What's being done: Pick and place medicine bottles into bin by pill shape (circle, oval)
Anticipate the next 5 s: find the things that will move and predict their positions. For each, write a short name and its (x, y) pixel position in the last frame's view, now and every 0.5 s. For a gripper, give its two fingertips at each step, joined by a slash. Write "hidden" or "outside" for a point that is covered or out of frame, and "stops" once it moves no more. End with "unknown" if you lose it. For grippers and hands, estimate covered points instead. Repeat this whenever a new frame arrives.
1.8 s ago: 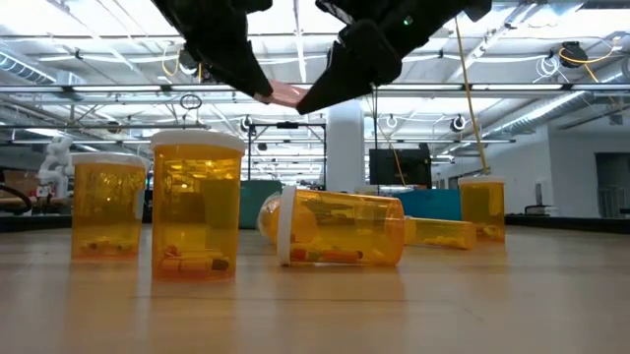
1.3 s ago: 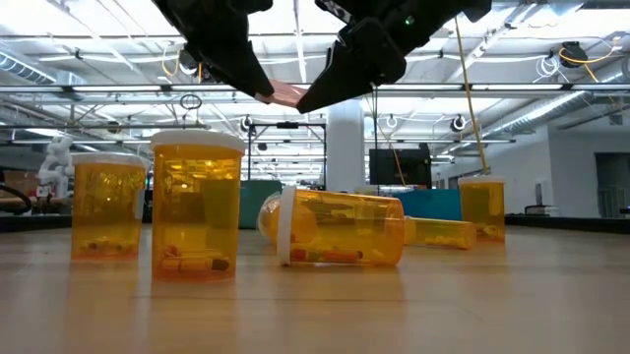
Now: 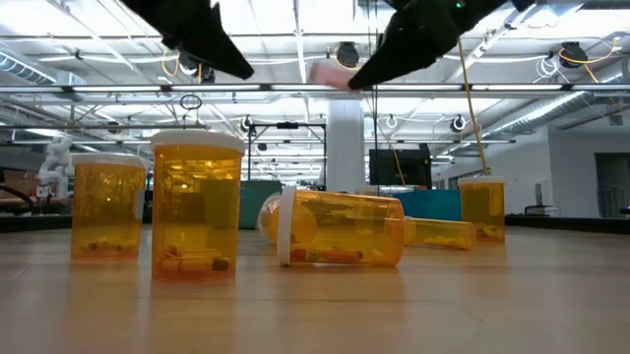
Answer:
small pink medicine bottle: (335, 77) hidden hidden hidden hidden (333, 20) (315, 55) (304, 76) (290, 100) (281, 114) (274, 123)
robot's left gripper: (251, 76)/(254, 75) (304, 30)/(311, 16) outside outside outside (347, 9)/(352, 0) (317, 74)/(320, 69) (311, 86)/(314, 81) (296, 109)/(298, 107) (284, 124)/(285, 124) (279, 129)/(280, 129)
robot's right gripper: (353, 86)/(352, 87) (364, 4)/(362, 12) outside outside outside (372, 53)/(370, 73) (362, 16)/(359, 35) (323, 38)/(321, 54) (304, 66)/(307, 80) (285, 94)/(291, 105) (282, 102)/(287, 111)

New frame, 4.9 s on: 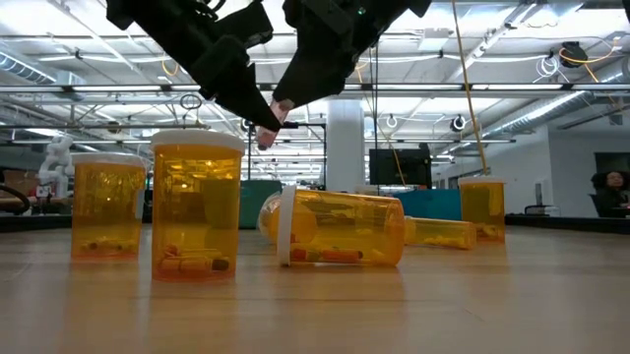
small pink medicine bottle: (274, 123) (274, 123) (276, 123) (288, 124) (300, 125) (367, 109) (416, 112) (431, 146) (434, 167) hidden hidden
robot's left gripper: (279, 129)/(280, 129) (279, 129)/(280, 129) (279, 129)/(280, 129) (279, 130)/(280, 129) (263, 139)/(267, 141) (262, 140)/(267, 142) (265, 137)/(271, 138) (266, 138)/(271, 138) (266, 139)/(270, 138) (270, 135)/(275, 134) (270, 135)/(275, 134)
robot's right gripper: (282, 102)/(287, 111) (282, 102)/(286, 110) (282, 103)/(285, 109) (283, 103)/(285, 108) (307, 105)/(309, 109) (377, 82)/(376, 86) (418, 94)/(420, 96) (430, 136)/(433, 137) (437, 165)/(442, 165) (442, 186)/(446, 186) (447, 193)/(452, 192)

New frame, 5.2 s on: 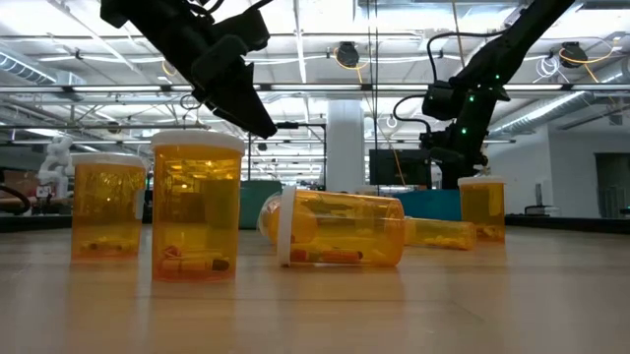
wide amber bottle with white cap: (482, 209) (482, 209) (482, 209) (482, 209) (482, 209) (482, 209) (482, 209) (482, 209) (482, 209) (486, 208) (511, 207)
robot's left gripper: (269, 135)/(275, 134) (269, 136)/(275, 134) (269, 135)/(275, 134) (269, 136)/(275, 134) (269, 136)/(275, 134) (272, 134)/(277, 131) (276, 130)/(282, 125) (276, 130)/(283, 124) (280, 124)/(288, 115) stops
robot's right gripper: (447, 194)/(451, 193) (447, 194)/(451, 193) (447, 194)/(452, 193) (442, 193)/(449, 192) (442, 180)/(449, 179) (435, 131)/(441, 133) (447, 75)/(447, 85) (457, 113)/(453, 121) (432, 159)/(428, 165) (415, 212)/(417, 210) (416, 235)/(418, 232)

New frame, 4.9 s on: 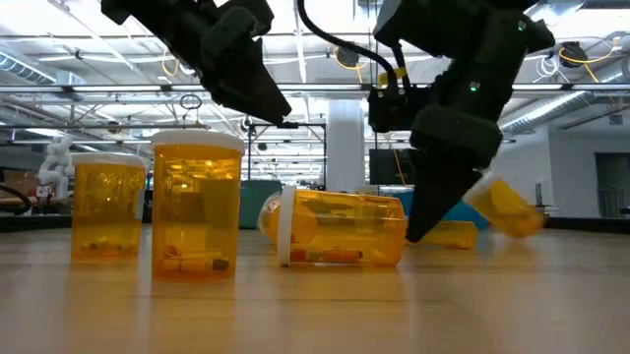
slim amber medicine bottle: (437, 233) (438, 232) (428, 166) (417, 33) hidden hidden hidden hidden hidden hidden hidden
wide amber bottle with white cap: (503, 205) (544, 218) (552, 221) stops
robot's left gripper: (283, 121)/(289, 113) (283, 120)/(290, 112) (286, 117)/(293, 108) (301, 97)/(310, 83) (334, 21)/outside outside outside outside outside stops
robot's right gripper: (417, 235)/(419, 232) (416, 235)/(417, 233) (406, 176)/(405, 180) outside/(374, 10) outside outside outside outside outside stops

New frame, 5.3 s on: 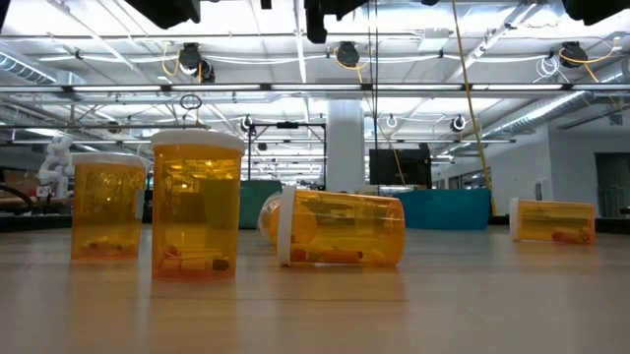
slim amber medicine bottle: hidden hidden hidden hidden hidden hidden (384, 69) (382, 78) (381, 78) (387, 78) (407, 97)
robot's left gripper: outside outside outside outside outside (393, 73)/(401, 65) (380, 105)/(387, 102) (376, 113)/(383, 110) (376, 112)/(383, 109) (366, 117)/(386, 110) (353, 129)/(376, 125)
robot's right gripper: outside outside outside outside outside outside/(414, 21) (381, 65)/(381, 80) (383, 65)/(382, 78) (384, 68)/(383, 75) (390, 71)/(389, 77) (414, 81)/(415, 85)

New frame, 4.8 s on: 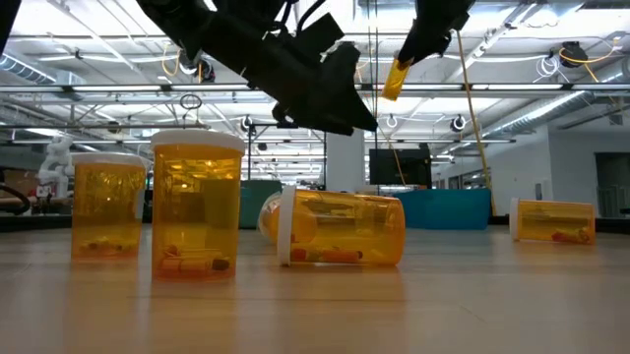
slim amber medicine bottle: (397, 78) (423, 125) (430, 177) hidden hidden hidden hidden hidden hidden hidden hidden
robot's left gripper: (353, 130)/(375, 126) (355, 129)/(377, 125) (356, 130)/(378, 125) (356, 130)/(377, 125) (356, 130)/(378, 124) (357, 129)/(378, 124) (357, 129)/(378, 124) (355, 131)/(377, 126) (316, 133)/(330, 133) (301, 156)/(309, 157) (298, 160)/(305, 162)
robot's right gripper: (402, 63)/(401, 69) (423, 114)/(426, 115) (428, 165)/(431, 165) (422, 183)/(426, 183) (424, 195)/(428, 194) (426, 199)/(430, 198) (423, 192)/(430, 191) (416, 143)/(421, 145) (393, 108)/(397, 116) (381, 144)/(383, 149) (366, 164)/(365, 167)

